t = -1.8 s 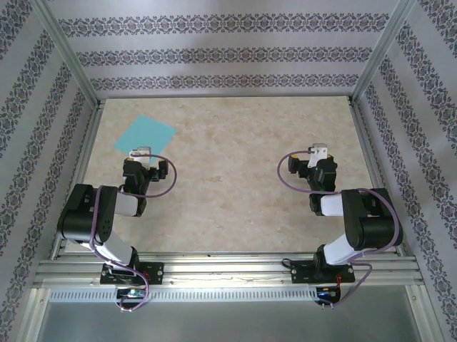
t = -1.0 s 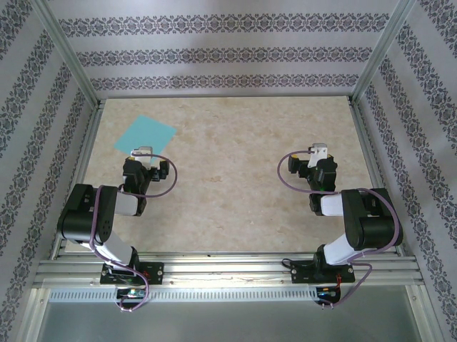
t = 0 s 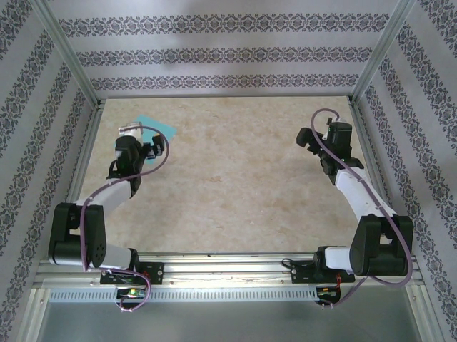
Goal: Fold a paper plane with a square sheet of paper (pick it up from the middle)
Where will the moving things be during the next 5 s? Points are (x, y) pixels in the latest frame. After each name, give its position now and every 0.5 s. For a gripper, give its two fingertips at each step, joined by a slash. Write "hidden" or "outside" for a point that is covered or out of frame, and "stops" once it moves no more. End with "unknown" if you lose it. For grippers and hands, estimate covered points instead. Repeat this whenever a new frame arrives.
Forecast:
light blue paper sheet: (146, 138) (146, 138) (146, 139) (151, 141) (171, 150) (196, 165) (194, 165) (194, 165) (199, 174) (202, 179) (205, 184)
robot's left gripper: (131, 138)/(156, 136) (147, 134)/(168, 128) (150, 150)/(171, 143) (153, 156)/(173, 147) (179, 167)/(195, 152) (202, 174)/(219, 158) (185, 155)/(205, 144) (183, 170)/(203, 161) (188, 180)/(206, 166) (192, 190)/(211, 176) (193, 167)/(217, 167)
robot's right gripper: (304, 134)/(327, 144) (271, 141)/(287, 151) (270, 143)/(287, 154) (270, 145)/(287, 156) (259, 157)/(276, 167) (254, 167)/(271, 178) (237, 172)/(255, 181) (230, 169)/(248, 180) (244, 169)/(261, 181) (249, 168)/(266, 181) (236, 169)/(254, 179)

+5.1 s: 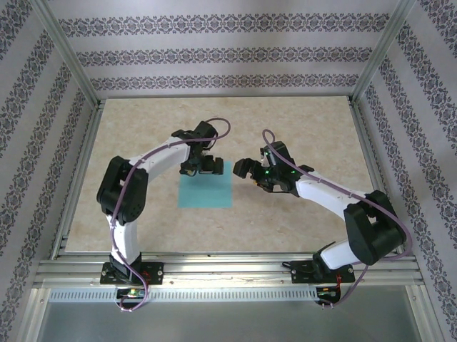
light blue paper sheet: (205, 184) (205, 184) (205, 184) (205, 184) (205, 184) (205, 184) (207, 183) (211, 183) (225, 176) (240, 172) (241, 179)
robot's left gripper: (193, 171)/(217, 172) (192, 179)/(213, 178) (192, 181)/(214, 181) (193, 182)/(215, 182) (195, 185)/(217, 184) (195, 185)/(216, 185) (200, 184)/(214, 183) (207, 182)/(216, 181) (218, 176)/(227, 174) (234, 172)/(240, 168) (234, 182)/(240, 177)
robot's right gripper: (235, 171)/(253, 181) (237, 173)/(255, 183) (238, 174)/(256, 185) (239, 176)/(257, 187) (240, 176)/(258, 188) (240, 177)/(258, 188) (240, 176)/(258, 187) (246, 172)/(264, 184) (258, 167)/(275, 180) (263, 162)/(276, 176) (251, 165)/(265, 177)

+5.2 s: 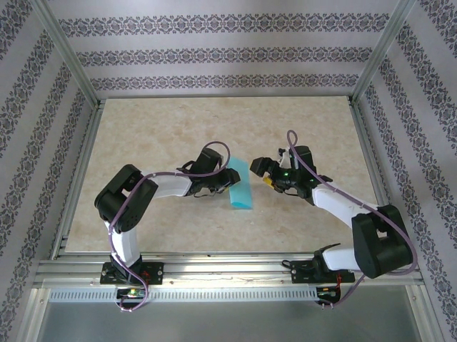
light blue paper sheet: (240, 182) (235, 184) (232, 185) stops
robot's left gripper: (232, 185)/(239, 180) (224, 186)/(234, 182) (219, 186)/(230, 183) (215, 187)/(225, 184) stops
robot's right gripper: (250, 167)/(263, 179) (251, 168)/(265, 181) (251, 168)/(265, 180) (250, 170)/(264, 182) (249, 178)/(256, 184) (246, 183)/(247, 183) (236, 186)/(236, 186) (238, 191)/(238, 191) (238, 191)/(238, 191) (237, 180)/(240, 182) (269, 178)/(272, 181)

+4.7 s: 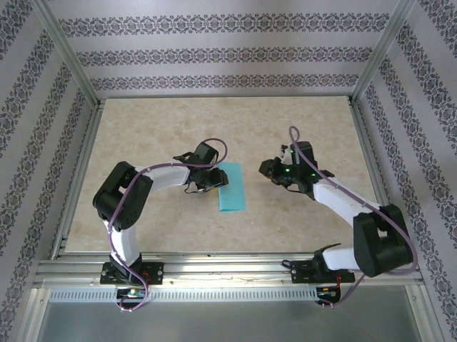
robot's right gripper: (258, 170)/(261, 172) (268, 178)/(272, 181) (268, 178)/(271, 181) (264, 183)/(268, 186) (262, 183)/(266, 186) (261, 183)/(264, 186) (261, 183)/(264, 186) (259, 186)/(261, 187) (240, 181)/(240, 181) (236, 186)/(236, 186) (238, 188)/(238, 188)

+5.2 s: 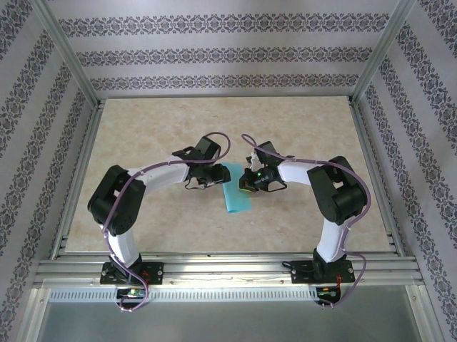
robot's left gripper: (218, 182)/(227, 180) (231, 179)/(232, 179) (226, 191)/(226, 191) (226, 187)/(227, 187) (227, 194)/(227, 194) (228, 194)/(228, 194) (229, 200)/(230, 200) (233, 199)/(233, 198) (230, 205)/(230, 205) (235, 202)/(235, 201) (230, 211)/(230, 211)

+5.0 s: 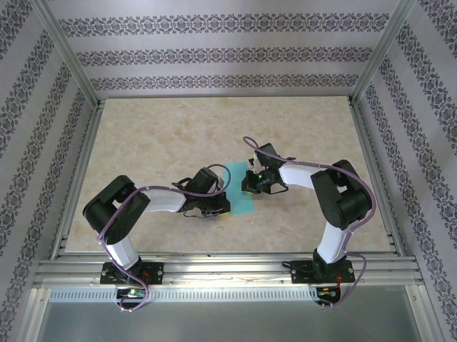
robot's left gripper: (230, 211)/(230, 211) (232, 210)/(233, 210) (229, 216)/(229, 216) (231, 201)/(232, 200) (228, 212)/(228, 211) (227, 198)/(228, 198) (229, 179)/(230, 178) (227, 181)/(228, 181) (228, 170)/(229, 170) (225, 172)/(226, 172) (222, 169)/(223, 168)

